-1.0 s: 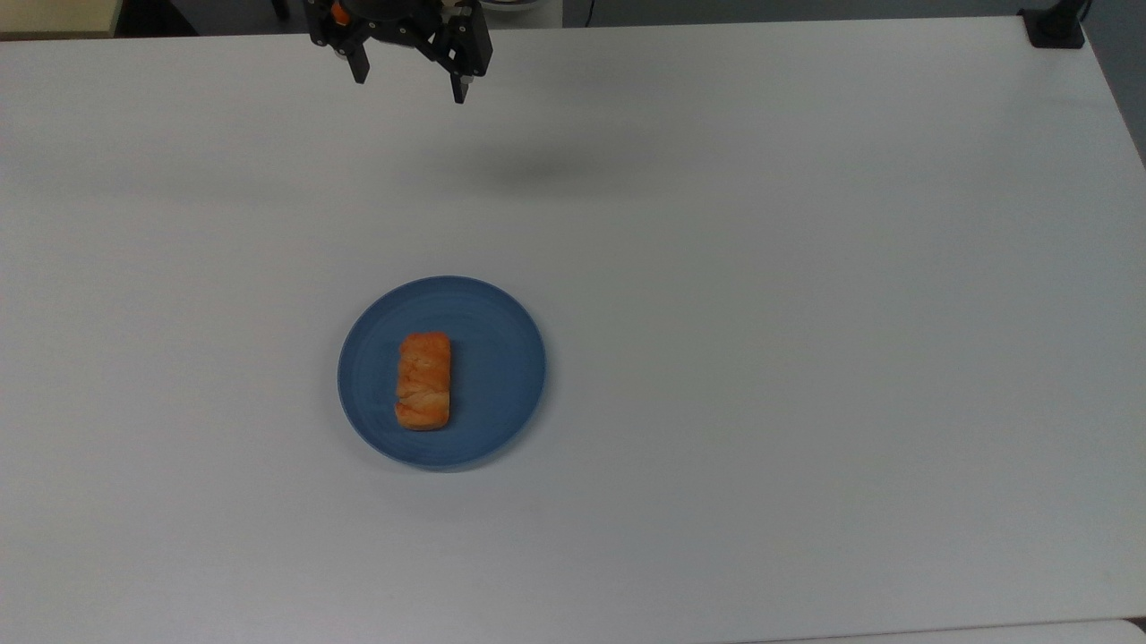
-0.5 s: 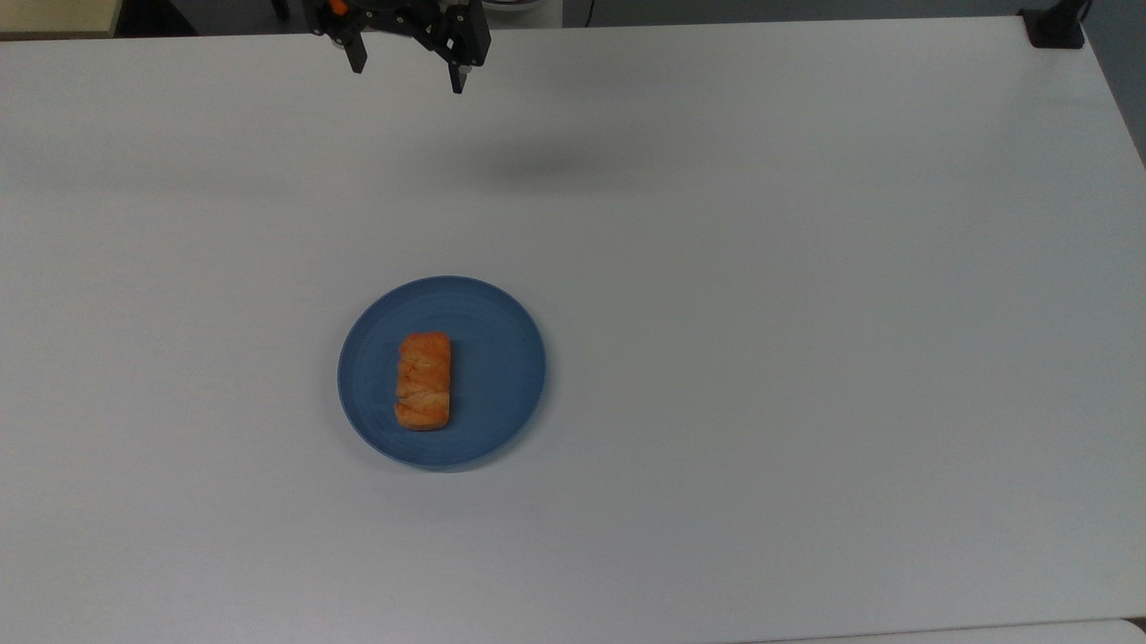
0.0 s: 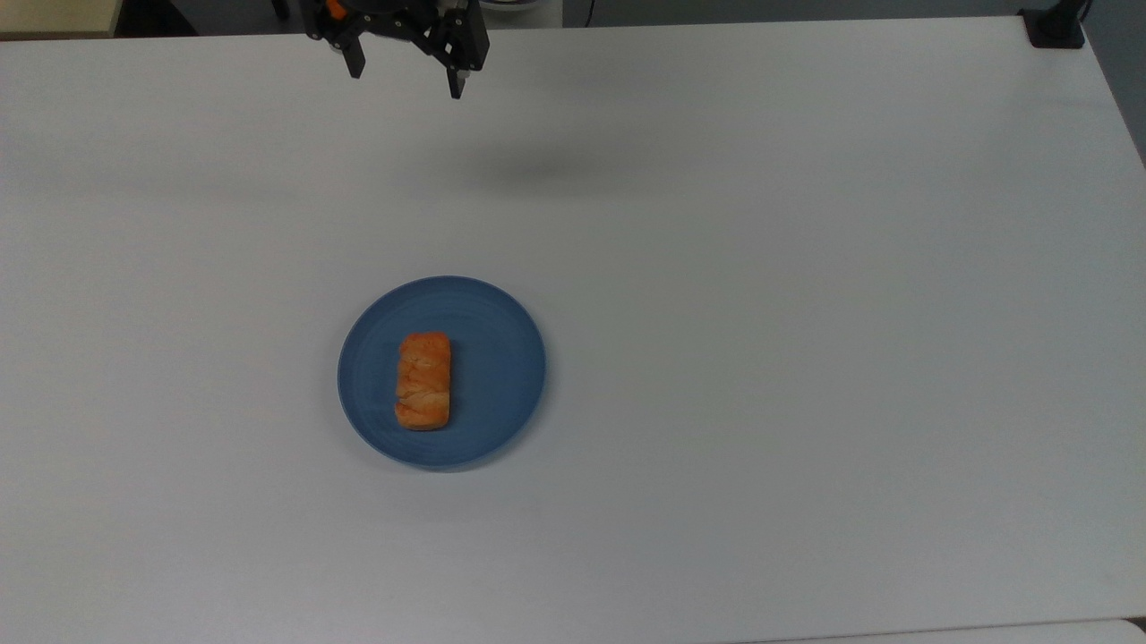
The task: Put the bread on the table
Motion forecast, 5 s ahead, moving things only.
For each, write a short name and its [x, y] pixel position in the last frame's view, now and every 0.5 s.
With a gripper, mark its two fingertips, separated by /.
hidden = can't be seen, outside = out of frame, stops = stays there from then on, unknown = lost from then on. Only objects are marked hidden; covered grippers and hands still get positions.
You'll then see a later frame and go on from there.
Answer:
golden bread pastry: [424, 381] [424, 381] [424, 381] [425, 381] [427, 381] [429, 383] [414, 379] [409, 332] [509, 276] [717, 284] [791, 300]
gripper: [365, 73]/[455, 92] [370, 164]/[458, 181] [339, 280]/[424, 299] [356, 356]/[435, 374] [398, 374]/[470, 387] [424, 387]/[444, 391] [414, 390]/[424, 392] [385, 333]/[396, 335] [500, 278]/[512, 278] [709, 283]/[719, 282] [808, 297]/[818, 295]

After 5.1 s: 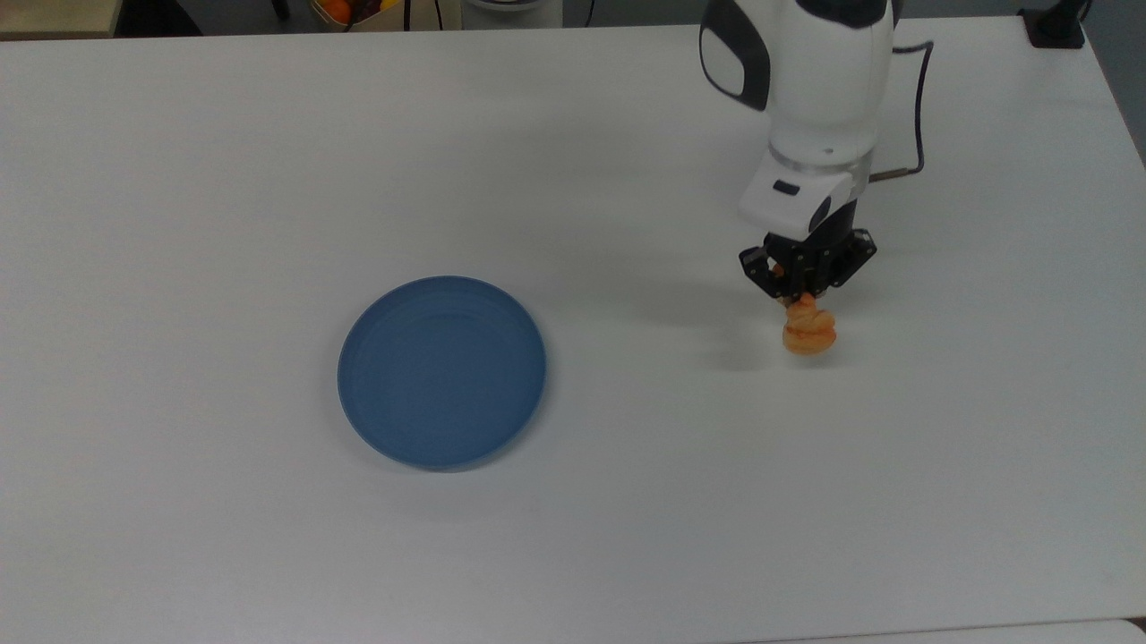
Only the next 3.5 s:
gripper: [798, 313]/[807, 311] [787, 334]/[799, 332] [771, 336]/[816, 329] [762, 338]/[815, 329] [762, 337]/[818, 329] [768, 330]/[840, 321] [658, 244]/[749, 246] [416, 64]/[511, 79]

